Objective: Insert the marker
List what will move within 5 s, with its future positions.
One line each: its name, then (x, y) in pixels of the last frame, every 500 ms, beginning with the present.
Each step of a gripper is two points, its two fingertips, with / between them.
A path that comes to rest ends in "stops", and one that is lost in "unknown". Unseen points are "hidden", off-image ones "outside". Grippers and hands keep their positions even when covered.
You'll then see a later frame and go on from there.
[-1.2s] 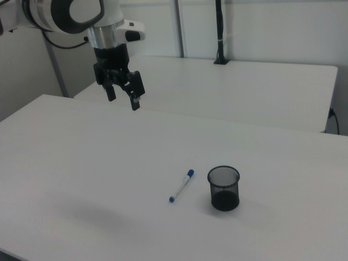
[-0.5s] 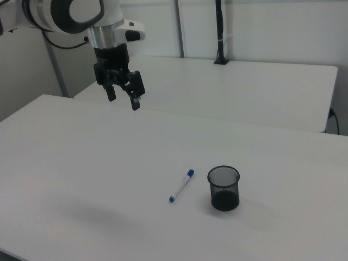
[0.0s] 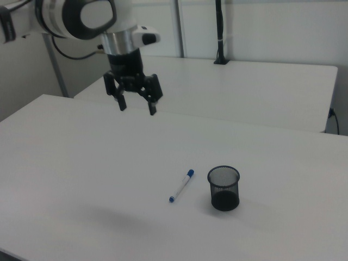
white marker with blue cap: (182, 186) (182, 186) (182, 186) (182, 186) (182, 186) (193, 175) (207, 161) (218, 152) (222, 160) (225, 168) (226, 178)
gripper: (154, 114)/(126, 110) (184, 138)/(158, 136) (201, 159)/(178, 155) (200, 175)/(185, 171) (194, 179)/(189, 177) (197, 156)/(194, 155) (211, 125)/(207, 124) (231, 136)/(227, 135) (238, 145)/(234, 144) (234, 151)/(229, 150) (238, 156)/(226, 153)

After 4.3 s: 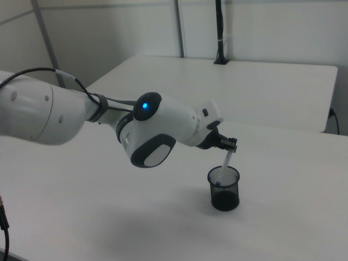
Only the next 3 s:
white marker with blue cap: (225, 164) (226, 174) (227, 183) stops
gripper: (235, 149)/(231, 148) (234, 155)/(230, 154) (243, 148)/(221, 141) (222, 126)/(196, 117) (179, 122)/(153, 109) (155, 112)/(132, 106) (159, 110)/(136, 105)

